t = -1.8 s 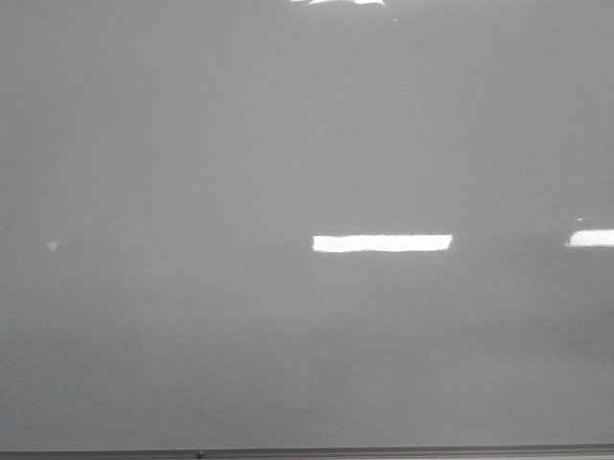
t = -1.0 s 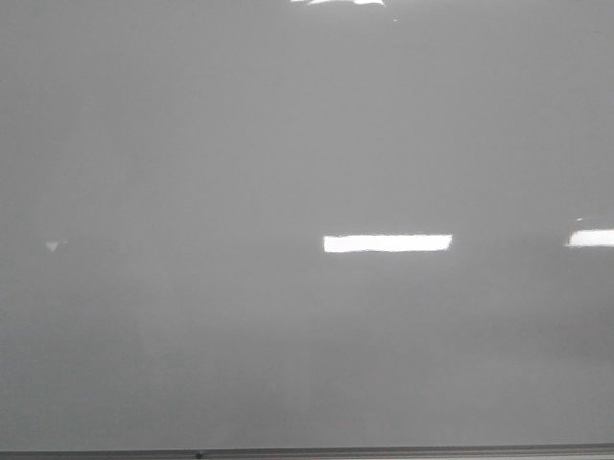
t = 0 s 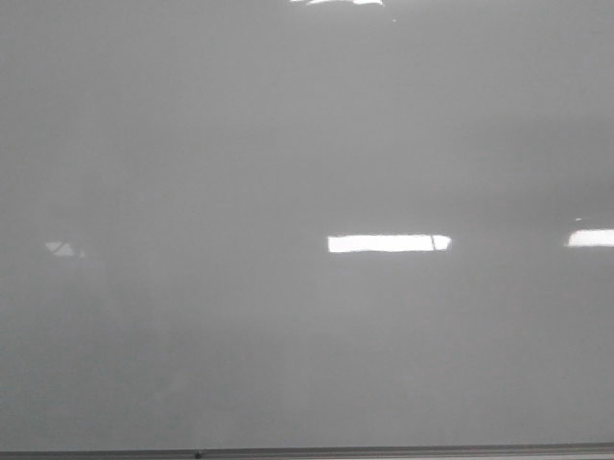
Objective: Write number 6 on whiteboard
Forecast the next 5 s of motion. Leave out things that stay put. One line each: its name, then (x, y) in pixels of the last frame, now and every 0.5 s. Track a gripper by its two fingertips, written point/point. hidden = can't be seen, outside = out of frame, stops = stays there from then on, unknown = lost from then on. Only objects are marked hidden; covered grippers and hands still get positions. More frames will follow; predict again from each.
white marker with black tip and taped ball: hidden hidden hidden hidden hidden hidden hidden hidden (219, 161) (229, 151) (408, 143)
left gripper: outside outside outside outside outside outside outside outside (182, 168)/(197, 215) (193, 157)/(210, 204) (223, 132)/(237, 212)
right gripper: outside outside outside outside outside outside outside outside (226, 136)/(267, 176) (246, 119)/(281, 161) (441, 106)/(463, 153)

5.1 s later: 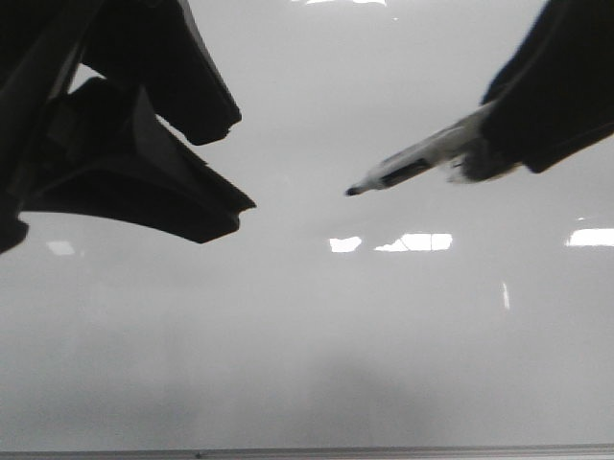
white marker with black tip and taped ball: (453, 142) (492, 81) (406, 104) (318, 128) (299, 175) (265, 179) (268, 158) (251, 144) (231, 135) (108, 98) hidden
left gripper: (230, 126)/(244, 214) (242, 113)/(225, 145) outside outside outside outside (50, 77)/(46, 142) (142, 108)/(143, 164) (211, 131)/(219, 177) (90, 105)/(91, 140) outside
right gripper: (489, 103)/(508, 151) (529, 52)/(541, 91) (428, 80)/(442, 114) (325, 109)/(341, 138) (308, 160)/(324, 188) (285, 167)/(302, 197) (313, 123)/(331, 173) (303, 102)/(323, 162) (285, 91)/(308, 158) (498, 34)/(507, 95) outside

